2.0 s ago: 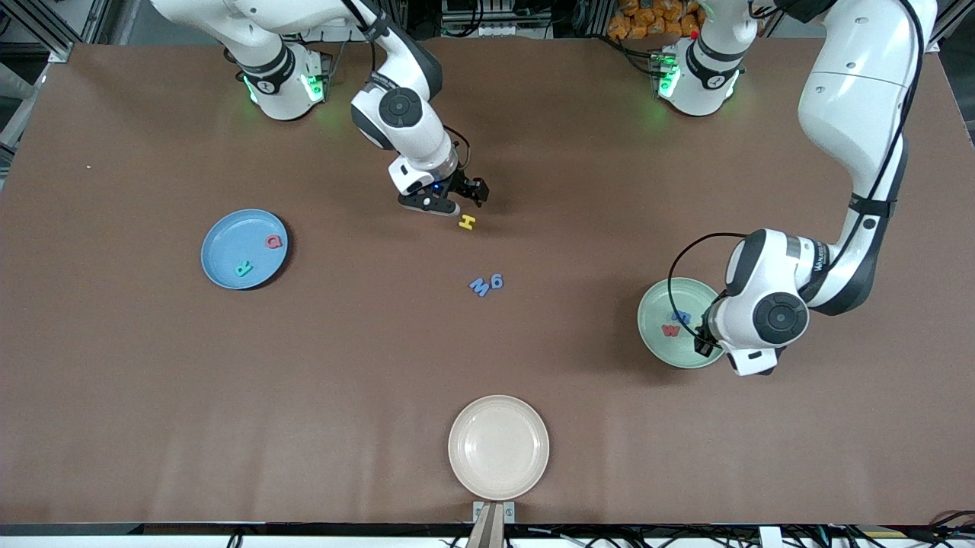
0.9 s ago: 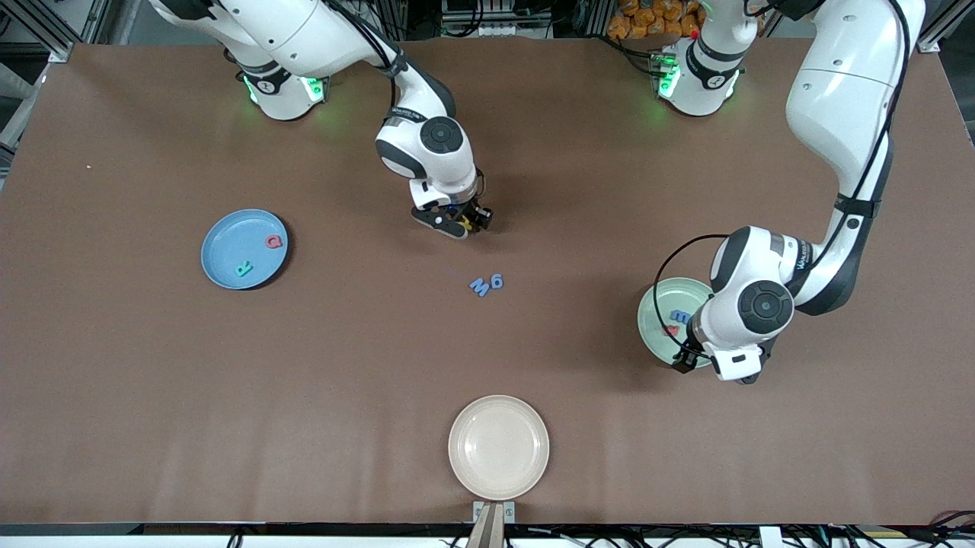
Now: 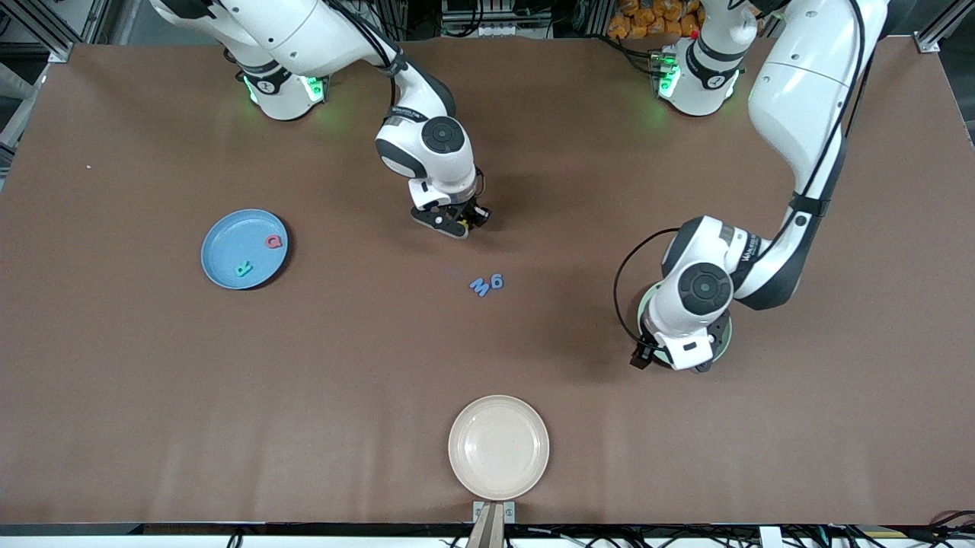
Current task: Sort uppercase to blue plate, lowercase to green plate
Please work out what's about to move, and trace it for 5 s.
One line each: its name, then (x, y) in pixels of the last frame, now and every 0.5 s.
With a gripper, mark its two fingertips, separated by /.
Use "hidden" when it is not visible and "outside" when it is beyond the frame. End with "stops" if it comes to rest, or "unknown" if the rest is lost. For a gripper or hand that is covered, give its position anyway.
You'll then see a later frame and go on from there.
yellow letter H: (466, 222) hidden hidden hidden hidden hidden hidden (241, 255) (248, 254) (253, 254) hidden
robot's left gripper: (638, 356)/(653, 318) (598, 342)/(605, 302) (575, 338)/(577, 297) (608, 363)/(604, 320) (593, 355)/(588, 313) (556, 334)/(550, 294) (511, 310)/(512, 272) (499, 298)/(502, 262) (495, 297)/(498, 261) (494, 298)/(498, 262) (494, 295)/(495, 274)
robot's right gripper: (457, 220)/(472, 226) (458, 221)/(471, 226) (451, 227)/(464, 231) (422, 241)/(436, 242) (371, 246)/(385, 242) (302, 251)/(315, 242) (251, 250)/(264, 240) (234, 258)/(245, 248) (230, 262)/(253, 241) (233, 257)/(259, 236) (250, 250)/(277, 231)

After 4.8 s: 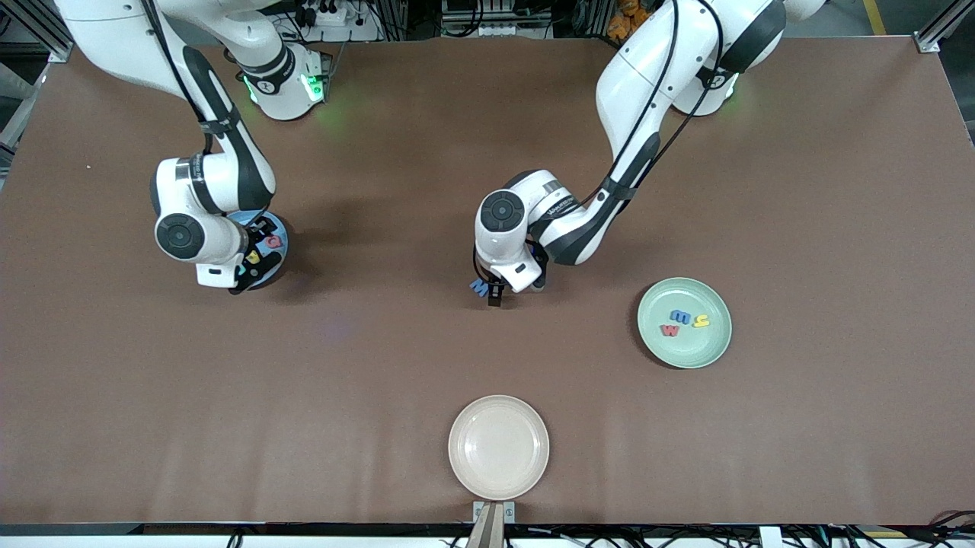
robot's left gripper: (495, 298)/(497, 265) (495, 293)/(496, 279) (529, 317)/(528, 303) (616, 346)/(614, 330) (662, 337)/(660, 321) (658, 312)/(658, 295) (666, 322)/(665, 282) (699, 341)/(705, 299) (767, 367)/(780, 322) (747, 321)/(758, 277) (728, 292)/(759, 259)
robot's right gripper: (242, 254)/(268, 233) (262, 247)/(291, 230) (310, 243)/(340, 232) (370, 227)/(402, 225) (417, 217)/(449, 227) (457, 232)/(487, 249) (471, 257)/(500, 272) (467, 275)/(495, 288) (469, 279)/(492, 289) stops

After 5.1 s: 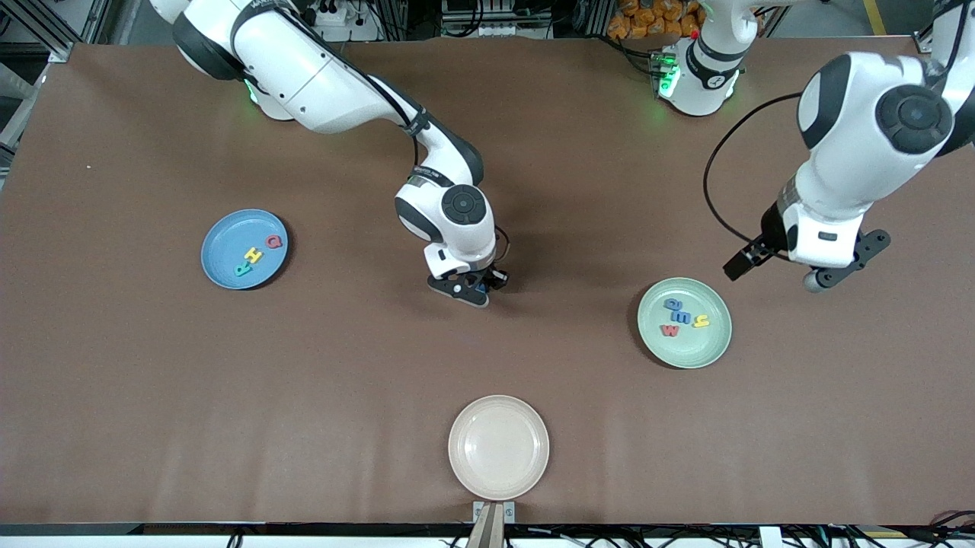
robot's left gripper: (731, 278)/(768, 250) (744, 253)/(796, 240) (774, 229)/(837, 224) (781, 226)/(846, 224) (786, 223)/(853, 223) (793, 221)/(860, 221) (792, 221)/(859, 221) (774, 215)/(840, 218) stops
robot's right gripper: (473, 282)/(487, 287) (470, 283)/(485, 288) (461, 281)/(476, 285) (426, 273)/(443, 274) (386, 256)/(402, 253) (317, 248)/(332, 241) (242, 234)/(254, 224) (220, 233)/(238, 217) (211, 241)/(242, 218) (179, 239)/(218, 220) (93, 233)/(148, 217)

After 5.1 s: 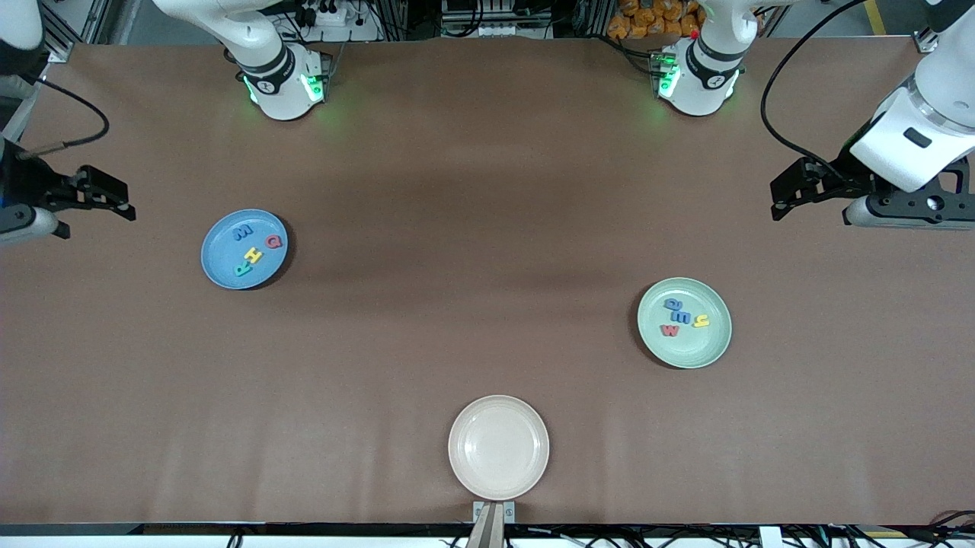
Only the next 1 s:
robot's right gripper: (76, 233)/(135, 216) (52, 212)/(116, 200) (43, 223)/(108, 213)

